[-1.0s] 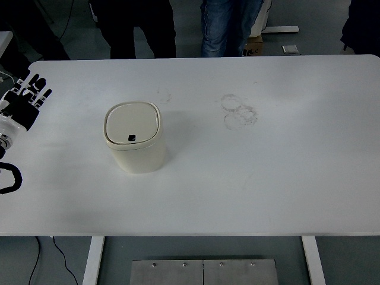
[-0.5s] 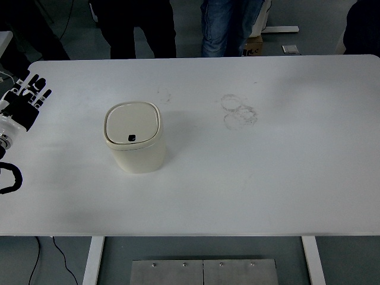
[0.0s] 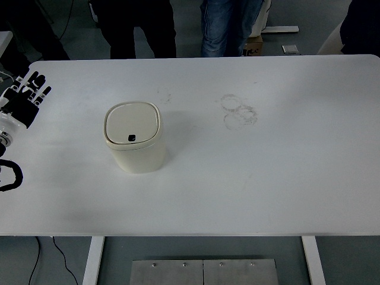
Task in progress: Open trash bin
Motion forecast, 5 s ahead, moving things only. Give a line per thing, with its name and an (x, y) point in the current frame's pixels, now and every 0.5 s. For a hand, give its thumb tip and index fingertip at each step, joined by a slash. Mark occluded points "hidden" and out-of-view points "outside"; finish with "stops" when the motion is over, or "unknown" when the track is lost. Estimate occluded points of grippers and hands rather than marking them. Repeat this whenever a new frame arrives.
left black-and-white robot hand: (43, 77)/(28, 68) (40, 72)/(25, 63) (42, 67)/(25, 55) (62, 67)/(41, 45) (80, 79)/(71, 46) (97, 107)/(104, 66) (104, 134)/(124, 94) (111, 144)/(135, 105) (113, 153)/(138, 115) (116, 157)/(140, 120) (118, 158)/(142, 121)
human hand on the right: outside outside outside outside outside (269, 10)/(261, 22) (286, 29)/(276, 43) (329, 15)/(322, 25) (376, 7)/(370, 18) outside outside

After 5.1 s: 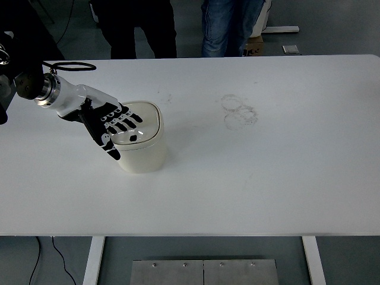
cream lidded trash bin: (137, 137) (141, 136) (143, 132) (142, 127) stops
left black-and-white robot hand: (119, 159)/(142, 122) (124, 160)/(147, 122) (125, 132)/(146, 95) (121, 82)/(127, 46) (101, 51)/(92, 25) (75, 49)/(57, 32) (55, 63)/(37, 52) (48, 72)/(31, 63) (47, 75)/(31, 65) (49, 79)/(34, 70) (55, 80)/(40, 71)

